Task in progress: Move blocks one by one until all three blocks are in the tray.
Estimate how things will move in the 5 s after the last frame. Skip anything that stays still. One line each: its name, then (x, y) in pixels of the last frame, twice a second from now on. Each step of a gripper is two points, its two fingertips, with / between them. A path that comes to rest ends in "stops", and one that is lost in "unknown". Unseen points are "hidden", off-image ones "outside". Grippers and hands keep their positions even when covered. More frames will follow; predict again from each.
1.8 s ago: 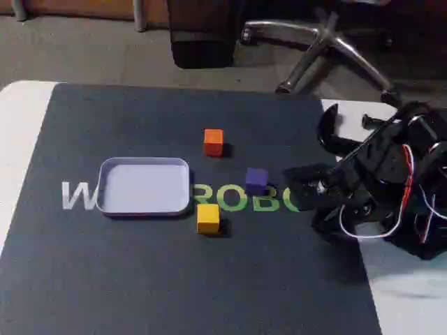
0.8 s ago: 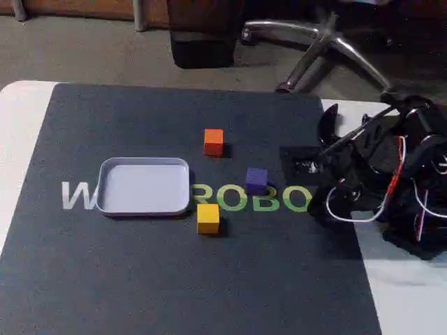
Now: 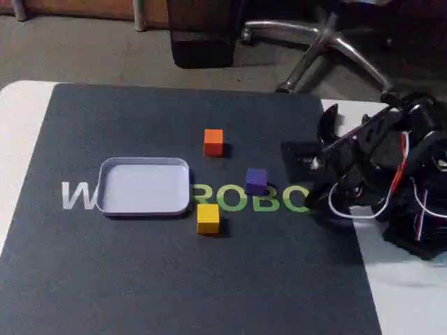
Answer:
yellow block: (208, 218) (208, 218) (208, 218) (208, 218) (208, 218) (208, 218) (208, 218) (208, 217) (209, 215) (197, 202) (152, 181)
gripper: (307, 209)/(307, 209) (339, 184)/(339, 184) (277, 182)/(277, 182) (253, 185)/(253, 185) (223, 194)/(222, 196) (217, 196)/(211, 217) (218, 204)/(214, 231) (210, 209)/(205, 234) (211, 209)/(208, 224) (201, 194)/(196, 209) (157, 178)/(145, 188)

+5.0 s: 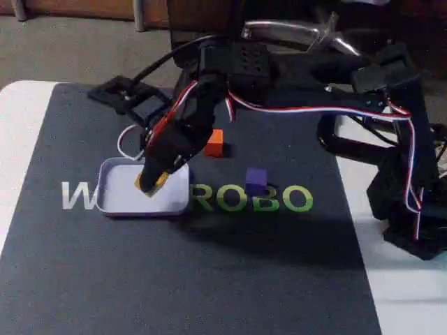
yellow block: (152, 181) (147, 184) (143, 187) (140, 189) stops
purple block: (256, 181) (256, 181) (256, 181) (256, 181) (256, 181) (256, 181) (256, 181) (256, 181) (256, 181) (253, 175) (219, 178)
gripper: (157, 178)/(145, 188) (161, 171)/(140, 189) (198, 156)/(193, 168) (243, 130)/(243, 130) (240, 142)/(240, 142) (252, 144)/(252, 144) (268, 161)/(268, 161) (262, 167)/(267, 184) (254, 166)/(259, 189) (250, 173)/(253, 187) (214, 172)/(212, 186)

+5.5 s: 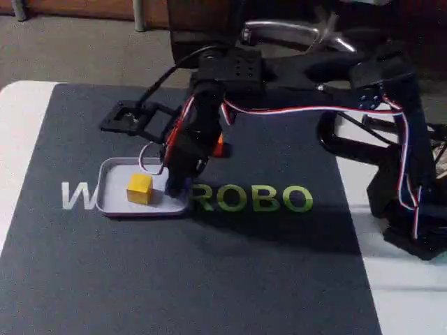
purple block: (177, 184) (175, 186) (163, 188) stops
orange block: (214, 142) (214, 142) (214, 142) (214, 142) (214, 142) (214, 142) (214, 142) (214, 142) (212, 140) (203, 138) (180, 148)
gripper: (179, 180)/(172, 193) (178, 181)/(170, 199) (194, 168)/(178, 198) (212, 142)/(194, 169) (200, 126)/(185, 139) (220, 118)/(204, 136) (223, 121)/(208, 146) (221, 124)/(213, 150) (212, 134)/(209, 151) (207, 136)/(203, 147) (184, 147)/(181, 160)

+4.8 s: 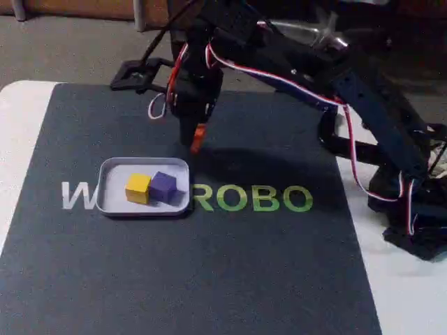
orange block: (194, 137) (158, 163) (152, 163) (138, 168) (132, 172) stops
gripper: (192, 134)/(187, 146) (156, 156)/(151, 170) (156, 157)/(150, 171) (157, 155)/(138, 197) (155, 145)/(136, 176) (195, 127)/(189, 144) (297, 143)/(297, 145) (327, 203)/(327, 204) (320, 238)/(320, 238) (315, 230)/(315, 230) (313, 225)/(313, 225)

